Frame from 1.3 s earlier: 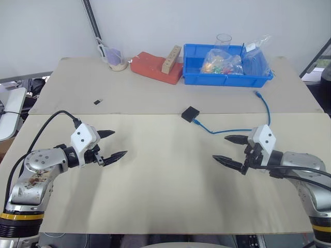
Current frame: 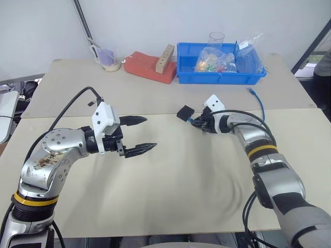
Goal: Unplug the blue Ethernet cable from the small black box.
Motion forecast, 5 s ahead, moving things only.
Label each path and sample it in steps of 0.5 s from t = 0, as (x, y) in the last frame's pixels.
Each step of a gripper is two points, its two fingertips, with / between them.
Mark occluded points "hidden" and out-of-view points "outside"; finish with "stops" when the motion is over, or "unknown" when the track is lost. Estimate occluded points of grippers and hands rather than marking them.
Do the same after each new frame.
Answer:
small black box: (185, 113) (173, 117) (158, 118) (155, 120) (155, 123) (156, 125) (156, 127) (156, 128) (156, 129) stops
blue Ethernet cable: (242, 127) (236, 126) (226, 124) (223, 123) (222, 124) (222, 126) (222, 128) (222, 130) (223, 132) (223, 133) (227, 136)
left gripper: (147, 119)/(157, 144) (140, 111)/(151, 126) (153, 113)/(160, 126) (159, 118)/(163, 127) (161, 121)/(163, 128) (161, 124)/(163, 130) (161, 126)/(163, 132) (161, 127)/(163, 133) (161, 128)/(164, 134) stops
right gripper: (192, 120)/(190, 123) (186, 120)/(185, 123) (174, 119)/(174, 123) (171, 117)/(171, 129) (170, 117)/(168, 136) (168, 121)/(166, 137) (169, 127)/(167, 132) (169, 126)/(167, 136) (168, 126)/(167, 138) (167, 127)/(165, 134) (172, 133)/(171, 136)

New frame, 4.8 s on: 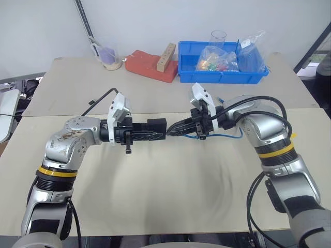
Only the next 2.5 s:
small black box: (157, 129) (156, 133) (147, 132) (138, 131) (116, 125) (108, 126)
blue Ethernet cable: (223, 134) (233, 137) (243, 139) (249, 141) (252, 143) (252, 143)
left gripper: (161, 129)/(164, 135) (161, 132)/(163, 138) (152, 131)/(154, 137) (142, 130)/(145, 136) (118, 122)/(123, 127) (107, 120)/(117, 125)
right gripper: (167, 130)/(166, 134) (179, 136)/(177, 139) (189, 138)/(186, 148) (192, 133)/(188, 150) (188, 114)/(179, 135) (187, 106)/(176, 128)

